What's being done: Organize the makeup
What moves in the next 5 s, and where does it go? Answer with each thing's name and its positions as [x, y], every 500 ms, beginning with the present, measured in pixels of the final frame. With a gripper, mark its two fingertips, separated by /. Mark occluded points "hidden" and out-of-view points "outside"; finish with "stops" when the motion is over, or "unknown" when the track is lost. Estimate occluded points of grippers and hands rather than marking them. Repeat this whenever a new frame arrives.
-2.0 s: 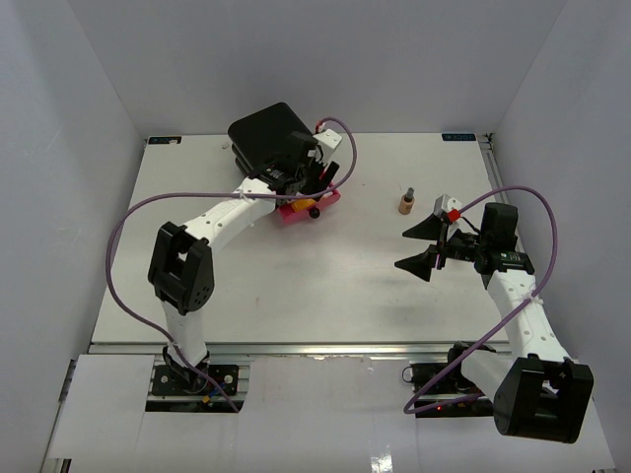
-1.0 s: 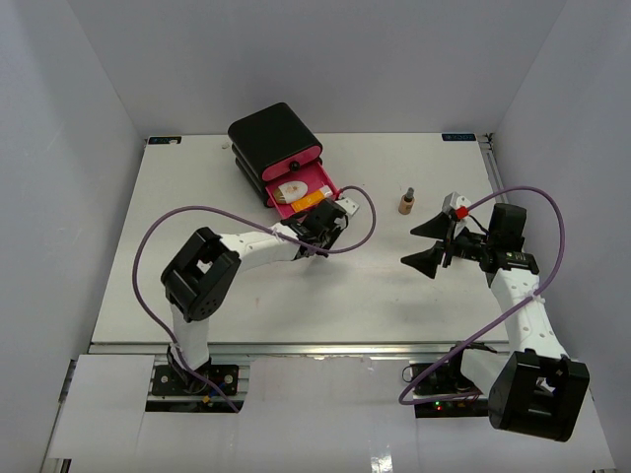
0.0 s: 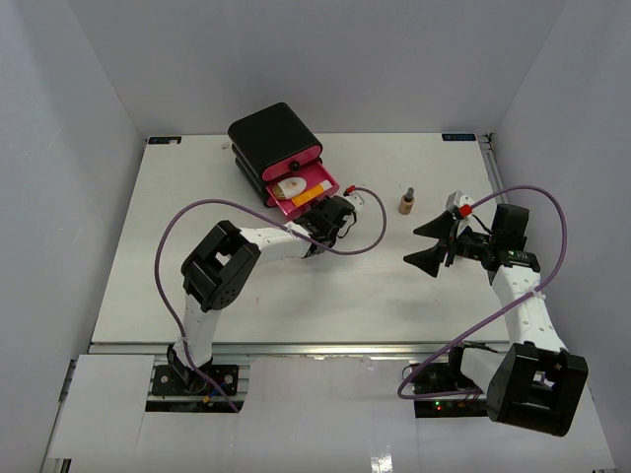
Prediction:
robot's left gripper: [308, 214]/[316, 222] [295, 189]/[308, 200] [288, 177]/[307, 191] [291, 179]/[313, 190] [295, 195]/[311, 195] [284, 201]/[304, 196] [288, 191]/[307, 186] [290, 189]/[302, 186] [290, 191]/[303, 188] [291, 192]/[300, 189] [296, 211]/[305, 208]

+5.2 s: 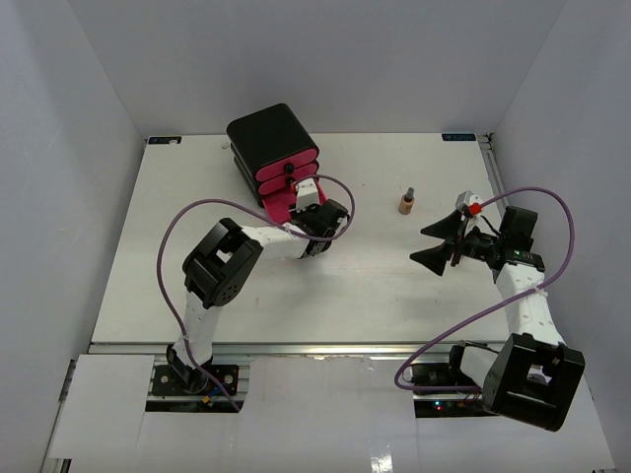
square beige foundation bottle: hidden hidden hidden hidden [459, 247] [459, 247] [459, 247] [459, 247] [450, 239] [424, 233] [419, 233]
robot's left gripper: [298, 222]/[308, 219] [289, 236]/[316, 230] [303, 229]/[333, 231] [287, 218]/[314, 231] [266, 218]/[295, 233] [264, 217]/[293, 231] [263, 217]/[293, 231] [264, 219]/[293, 233] [282, 226]/[306, 246] [345, 234]/[360, 257] [391, 227]/[404, 257]
robot's right gripper: [410, 254]/[421, 230] [410, 253]/[422, 230] [412, 252]/[425, 229] [433, 238]/[459, 223] [461, 241]/[496, 240] [454, 247]/[484, 249] [451, 248]/[472, 251] [456, 243]/[468, 244] [446, 236]/[457, 237] [423, 230]/[429, 230] [420, 231]/[425, 230]

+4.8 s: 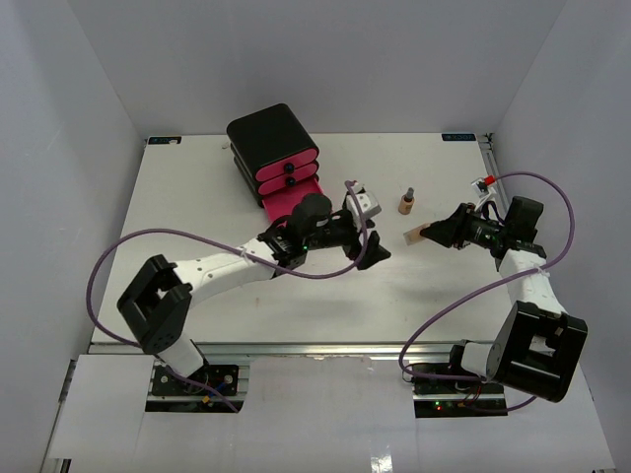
robot's left gripper: [376, 227]/[391, 254] [402, 220]/[414, 251] [413, 221]/[421, 243] [416, 231]/[421, 243] [399, 242]/[404, 254] [341, 216]/[349, 226] [295, 200]/[304, 208] [300, 195]/[308, 203] [301, 199]/[309, 207] stops

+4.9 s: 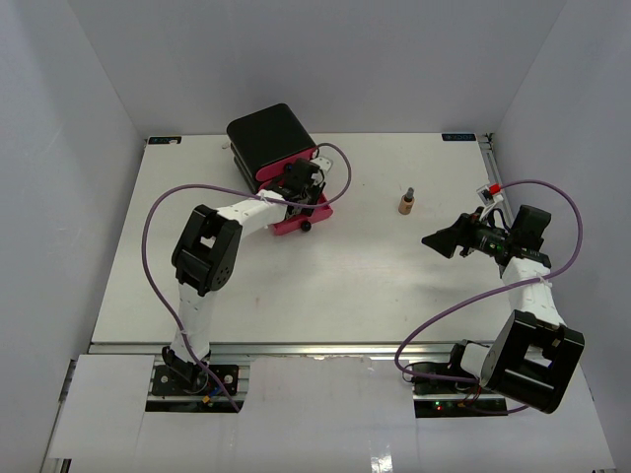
round beige foundation pump bottle: [406, 202] [406, 202] [406, 202] [406, 202] [406, 202] [406, 202] [406, 202] [406, 202] [406, 202] [402, 204] [388, 213]
robot's left gripper: [299, 201]/[309, 206] [301, 202]/[312, 204] [301, 203]/[312, 204] [300, 203]/[315, 204] [301, 197]/[319, 199] [312, 171]/[330, 176] [271, 212]/[297, 228] [267, 221]/[293, 240] [269, 222]/[294, 241] [277, 223]/[300, 246] [312, 222]/[332, 243]
robot's right gripper: [423, 238]/[436, 232] [423, 238]/[437, 232] [423, 238]/[437, 232] [424, 238]/[438, 232] [424, 238]/[438, 232] [419, 240]/[438, 228] [407, 225]/[430, 210] [395, 205]/[421, 193] [400, 205]/[413, 200] [397, 205]/[407, 200] [381, 212]/[389, 208]

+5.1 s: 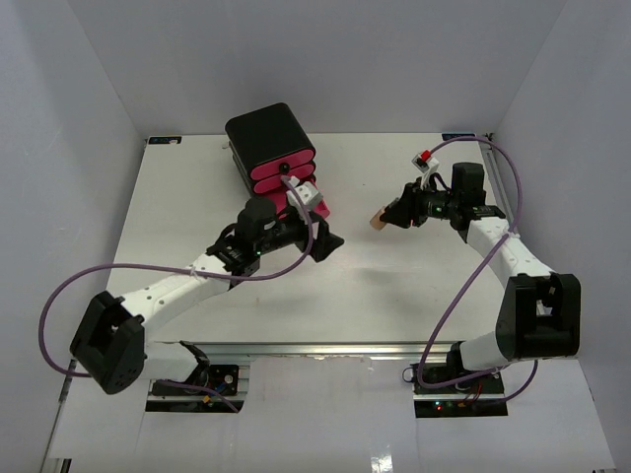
round beige foundation pump bottle: [385, 215] [384, 229] hidden hidden hidden hidden hidden hidden [292, 210] [292, 210] hidden
robot's left gripper: [323, 217]/[343, 239] [361, 211]/[382, 235] [368, 218]/[387, 244] [377, 227]/[386, 239] [376, 230]/[385, 242] [335, 225]/[345, 235] [278, 205]/[290, 210] [279, 208]/[291, 213] [277, 205]/[293, 211] [301, 189]/[306, 192] [318, 232]/[320, 234]
robot's right gripper: [380, 217]/[387, 213] [378, 230]/[383, 228] [377, 231]/[382, 228] [378, 230]/[383, 228] [378, 230]/[391, 222] [407, 234]/[421, 224] [411, 242]/[422, 228] stops

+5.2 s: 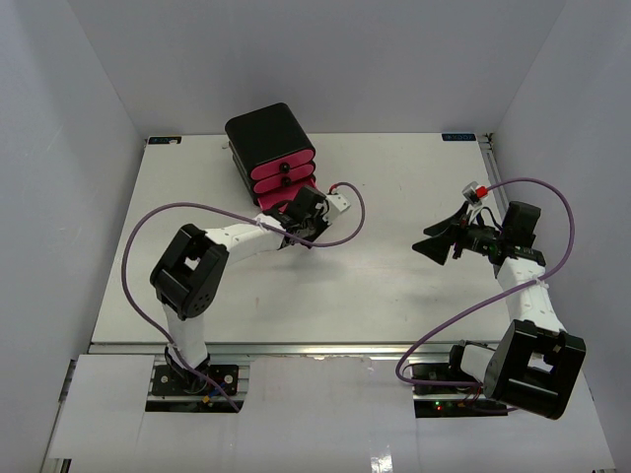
square beige foundation bottle: hidden hidden [306, 197] [301, 188] [299, 183] hidden hidden hidden hidden hidden hidden
round beige foundation pump bottle: hidden hidden [289, 206] [284, 197] [282, 192] hidden hidden hidden hidden hidden hidden
robot's left gripper: [311, 233]/[313, 235] [311, 235]/[313, 237] [303, 225]/[310, 232] [302, 209]/[313, 221] [292, 195]/[308, 211] [287, 188]/[305, 205] [289, 189]/[306, 203] [293, 205]/[303, 213] [288, 200]/[302, 211] [289, 199]/[304, 212] [303, 193]/[327, 210]

